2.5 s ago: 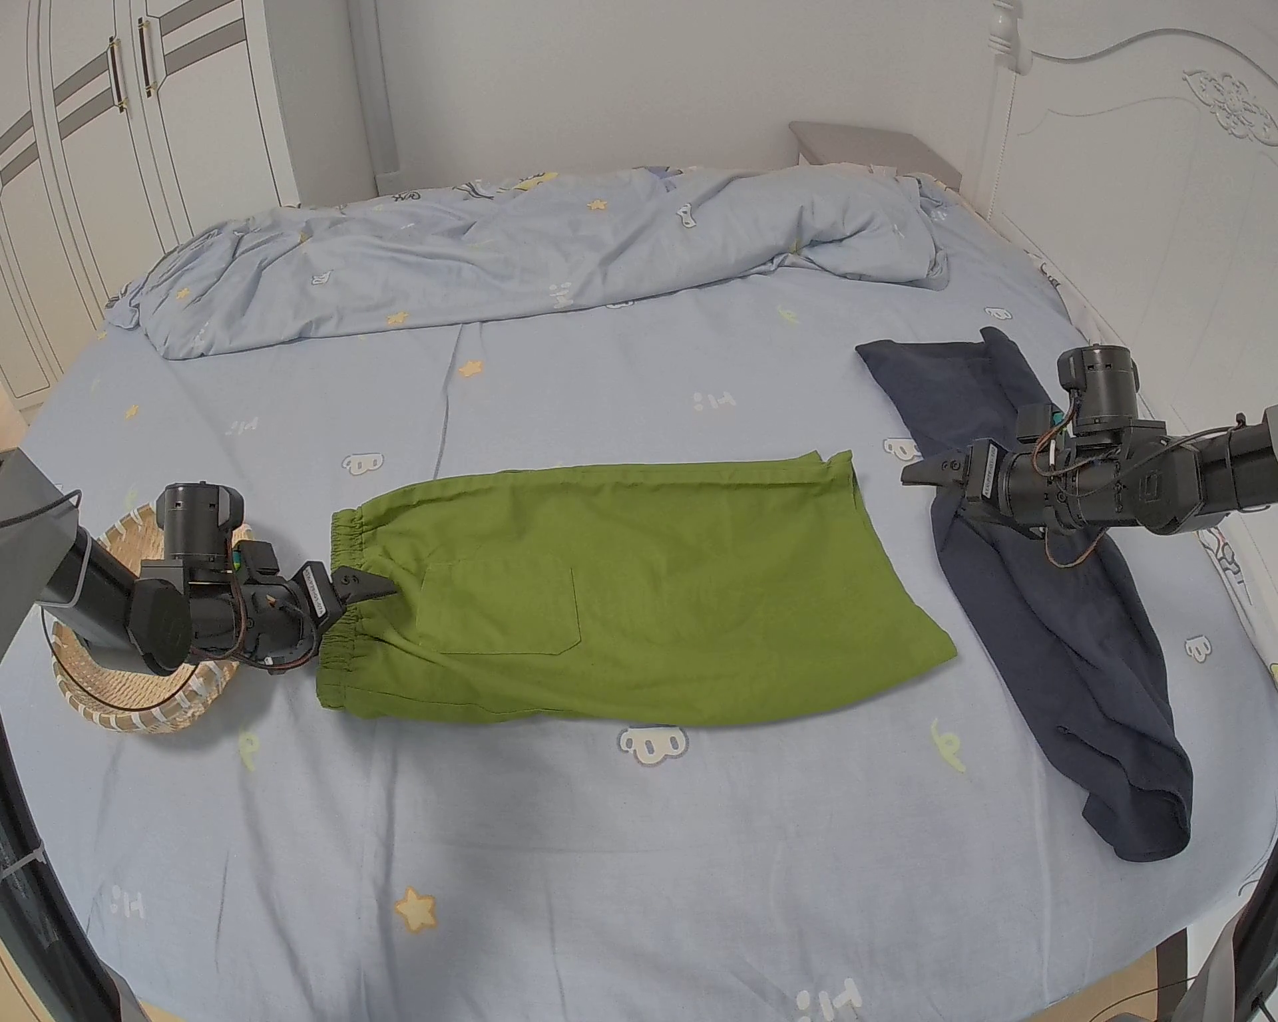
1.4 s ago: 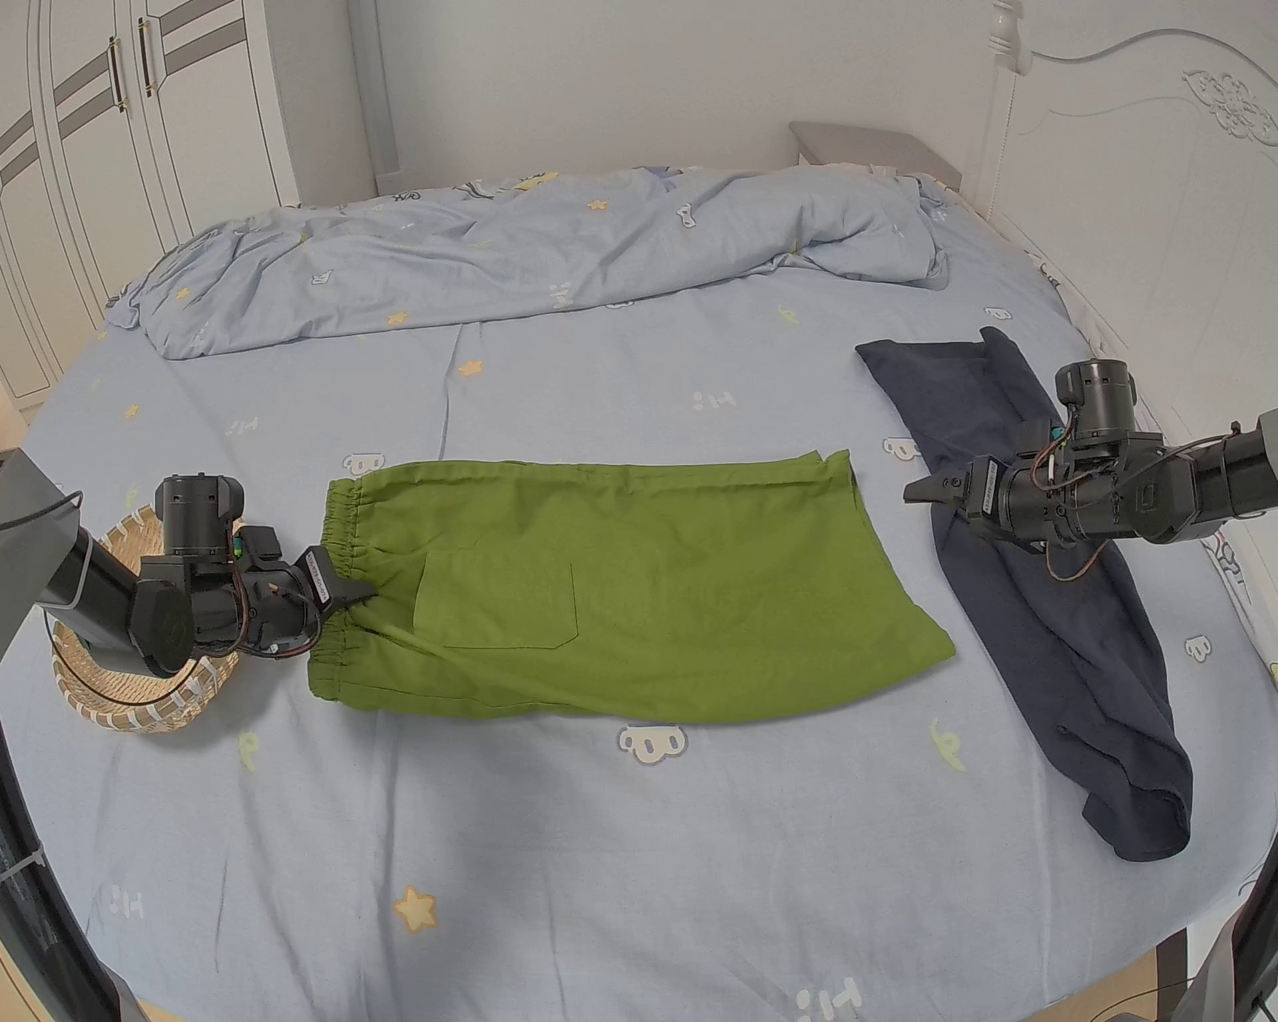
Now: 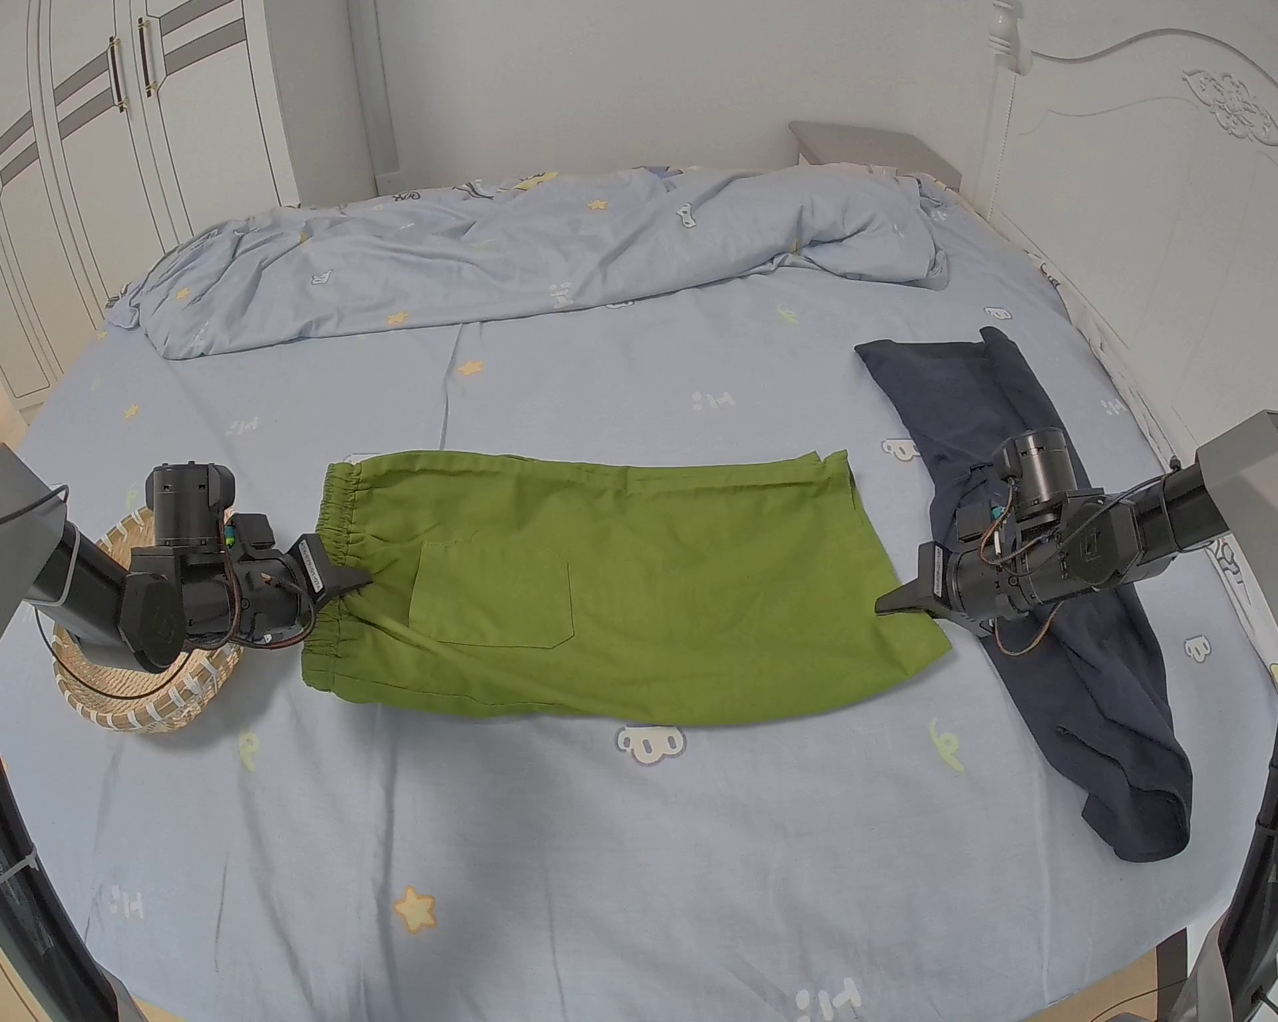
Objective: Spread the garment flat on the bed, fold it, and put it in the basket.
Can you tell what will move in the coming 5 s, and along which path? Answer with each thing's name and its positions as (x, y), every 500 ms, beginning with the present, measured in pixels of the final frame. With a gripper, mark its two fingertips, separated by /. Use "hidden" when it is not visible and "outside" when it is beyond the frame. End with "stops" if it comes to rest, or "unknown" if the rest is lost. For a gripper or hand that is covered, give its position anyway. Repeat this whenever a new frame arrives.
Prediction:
green shorts: (621, 587) (623, 661) (625, 736) (627, 810) (596, 818) (547, 824) (529, 810) (595, 802) (658, 819) (720, 835) (733, 838)
robot's left gripper: (358, 582)/(366, 574) (354, 605)/(363, 598) (331, 705)/(341, 700) (300, 800)/(310, 797) (293, 802)/(303, 800) (227, 774)/(237, 773) (240, 729)/(251, 727) (453, 706)/(475, 704) (722, 667)/(747, 660) (741, 715)/(893, 668) (585, 765)/(703, 720)
robot's right gripper: (878, 607)/(887, 612) (892, 608)/(897, 610) (936, 714)/(941, 716) (948, 831)/(953, 831) (906, 853)/(972, 854) (913, 777)/(988, 777) (921, 725)/(997, 730) (934, 700)/(1010, 709) (941, 696)/(1017, 707) stops

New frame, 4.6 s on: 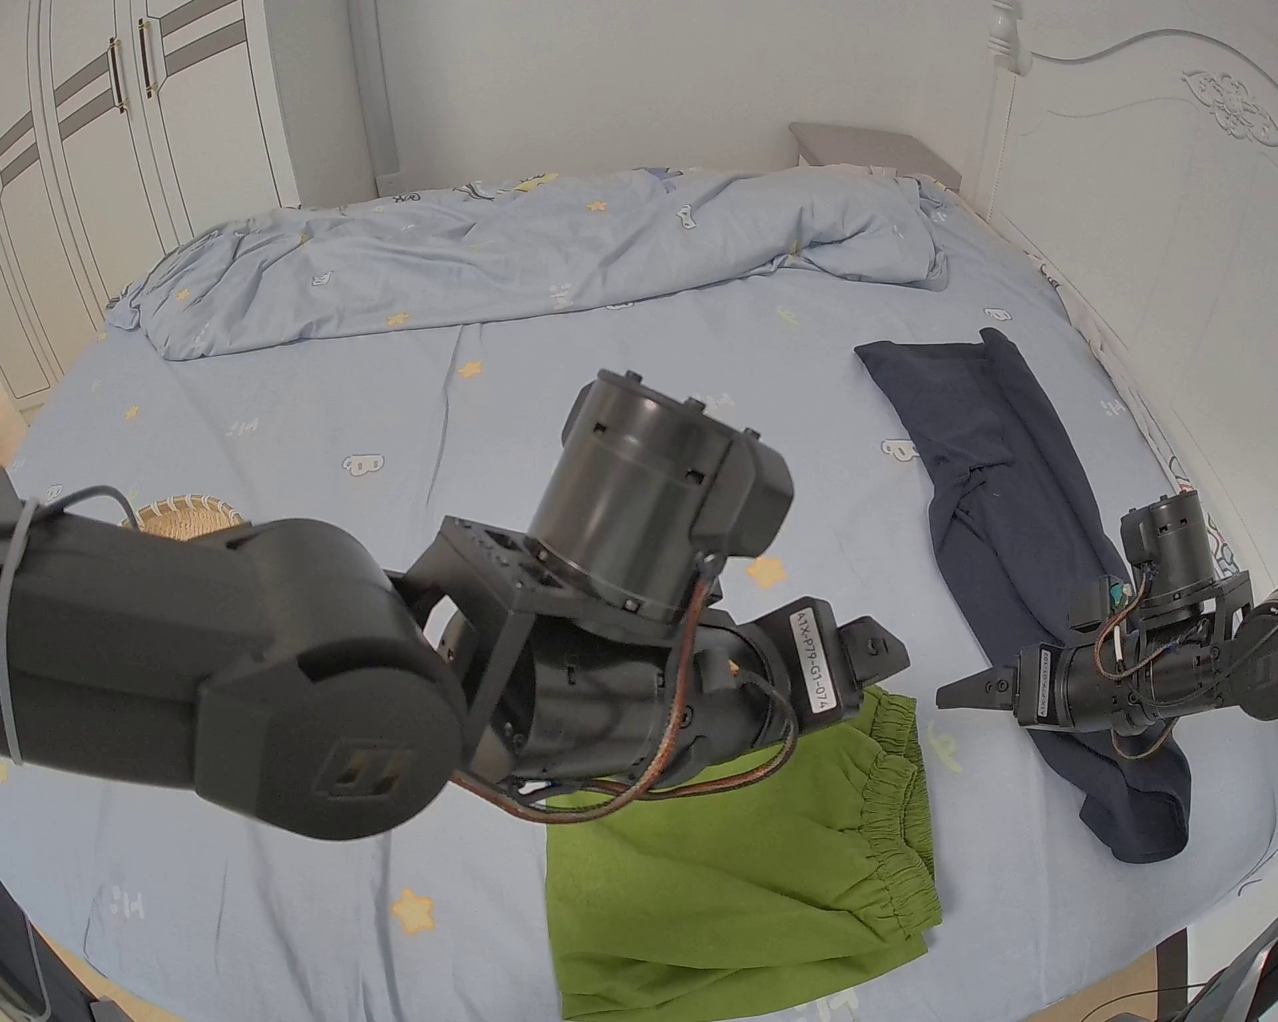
green shorts: (733, 838) (733, 838) (733, 838) (737, 837) (742, 835) (664, 819) (564, 800) (465, 781) (475, 795) (459, 765) (403, 668)
robot's left gripper: (750, 707)/(898, 650) (559, 786)/(668, 746) (530, 831)/(616, 804) (590, 848)/(667, 818) (653, 857)/(699, 840) (586, 829)/(595, 825) (426, 780)/(434, 776) (409, 765)/(417, 761) (421, 782)/(430, 779) (440, 818)/(450, 819) (437, 776)/(448, 785)
robot's right gripper: (942, 698)/(1017, 709) (943, 693)/(1018, 704) (954, 686)/(1028, 697) (958, 682)/(1032, 693) (960, 680)/(1033, 691) (956, 682)/(1030, 693) (943, 695)/(1018, 705) stops

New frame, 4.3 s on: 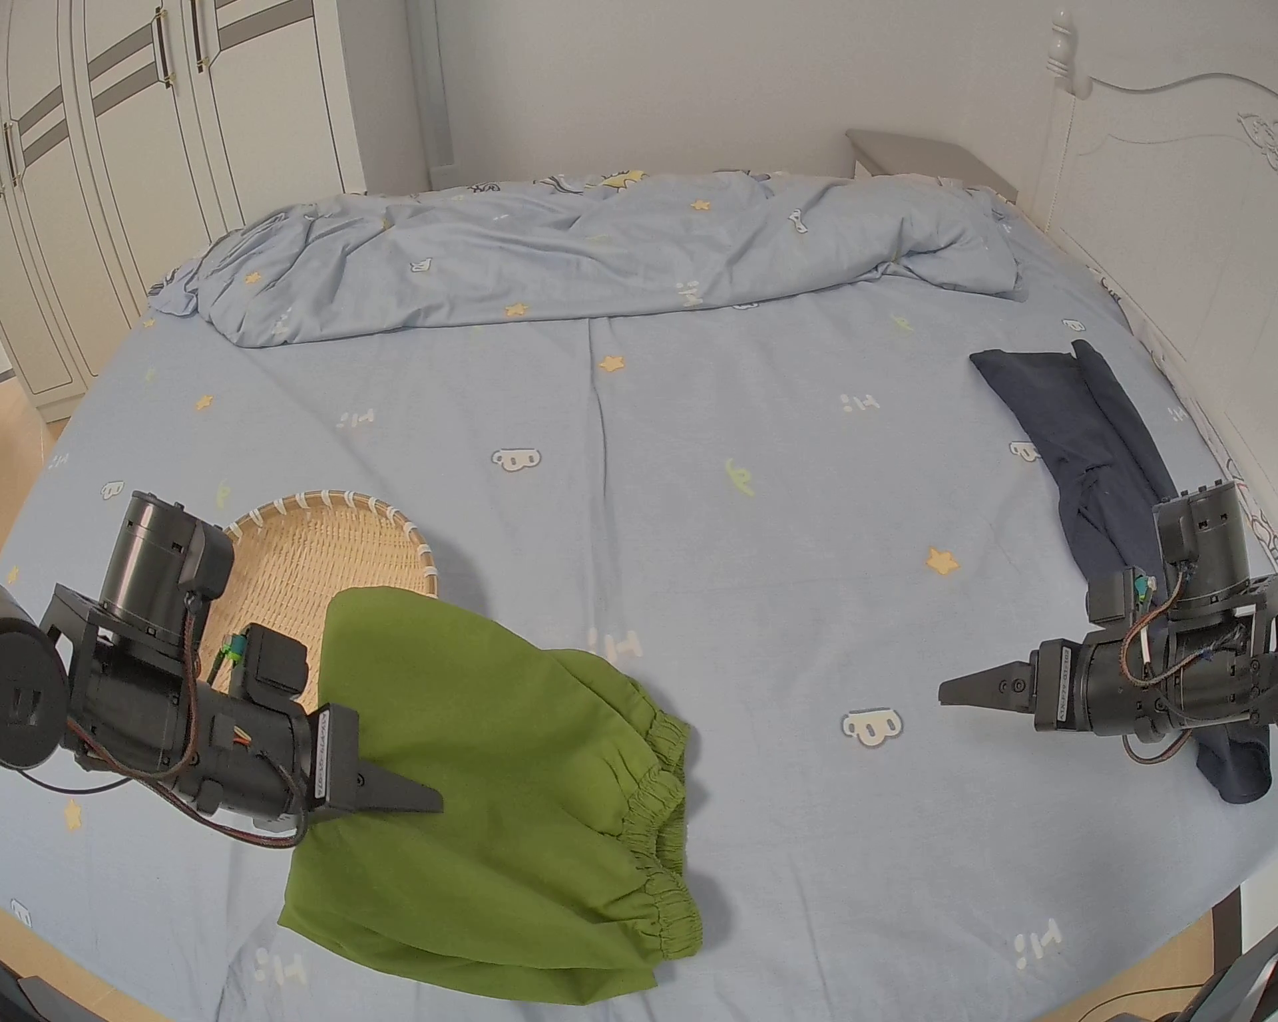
green shorts: (481, 804) (426, 707) (370, 609) (324, 545) (319, 618) (311, 636) stops
robot's left gripper: (430, 797)/(439, 795) (463, 800)/(474, 806) (341, 659)/(351, 668) (242, 507)/(250, 511) (258, 595)/(264, 594) (227, 649)/(278, 631) (155, 568)/(213, 552) (103, 655)/(161, 700) (123, 895)/(203, 1011) (170, 971)/outside (40, 842)/(126, 902)
robot's right gripper: (944, 693)/(1019, 703) (946, 692)/(1021, 702) (948, 689)/(1022, 699) (947, 688)/(1022, 698) (946, 689)/(1022, 698) (943, 690)/(1019, 696) (975, 652)/(1053, 660) (1102, 736)/(1181, 693) (1243, 854)/outside (1237, 863)/outside (1212, 826)/outside

